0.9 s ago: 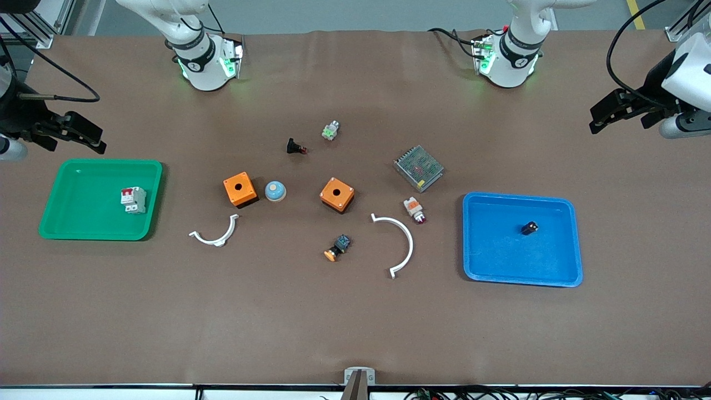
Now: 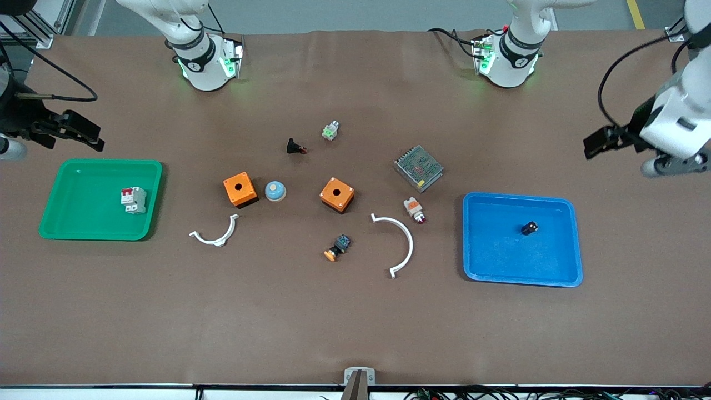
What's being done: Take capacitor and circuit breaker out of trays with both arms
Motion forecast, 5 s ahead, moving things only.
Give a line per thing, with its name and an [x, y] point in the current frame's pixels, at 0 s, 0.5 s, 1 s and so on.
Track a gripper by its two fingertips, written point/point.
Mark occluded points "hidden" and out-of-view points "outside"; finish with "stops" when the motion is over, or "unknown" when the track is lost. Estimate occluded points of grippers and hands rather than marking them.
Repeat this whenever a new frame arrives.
white and red circuit breaker: [133, 200] [133, 200] [133, 200] [133, 200] [133, 200] [133, 204] [144, 226] [203, 240] [236, 243] [246, 243] [246, 243]
small black capacitor: [529, 228] [529, 228] [529, 228] [529, 228] [527, 227] [507, 220] [444, 200] [382, 187] hidden hidden [377, 192]
robot's left gripper: [588, 155]/[633, 149] [551, 215]/[586, 210] [530, 227]/[559, 223] [522, 230]/[544, 227] [521, 229]/[537, 227] [513, 228]/[524, 227] [447, 205]/[458, 203] [381, 191]/[391, 187] [370, 195]/[379, 190] [376, 220]/[401, 207] [466, 249]/[498, 233]
robot's right gripper: [56, 145]/[100, 147] [30, 176]/[67, 174] [78, 218]/[109, 214] [111, 209]/[139, 205] [112, 200]/[139, 196] [127, 196]/[139, 194] [132, 220]/[145, 217] [210, 232]/[223, 232] [239, 237]/[251, 239] [174, 241]/[205, 248] [94, 192]/[132, 203]

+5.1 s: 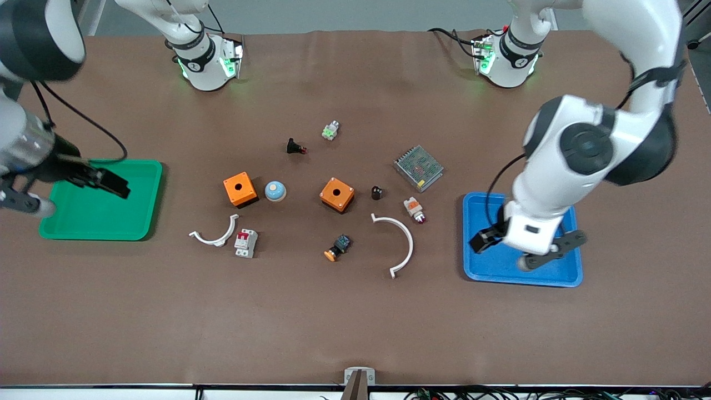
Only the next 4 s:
robot's left gripper: [480, 249]/[513, 233] [562, 207]/[606, 197] [595, 166]/[642, 162] [598, 145]/[646, 142] [595, 142]/[643, 141] [596, 142]/[644, 140] [596, 141]/[644, 140] [591, 140]/[639, 139] [587, 138]/[635, 137]
robot's right gripper: [86, 183]/[125, 193] [92, 169]/[133, 175] [78, 163]/[121, 166] [70, 163]/[114, 164] stops

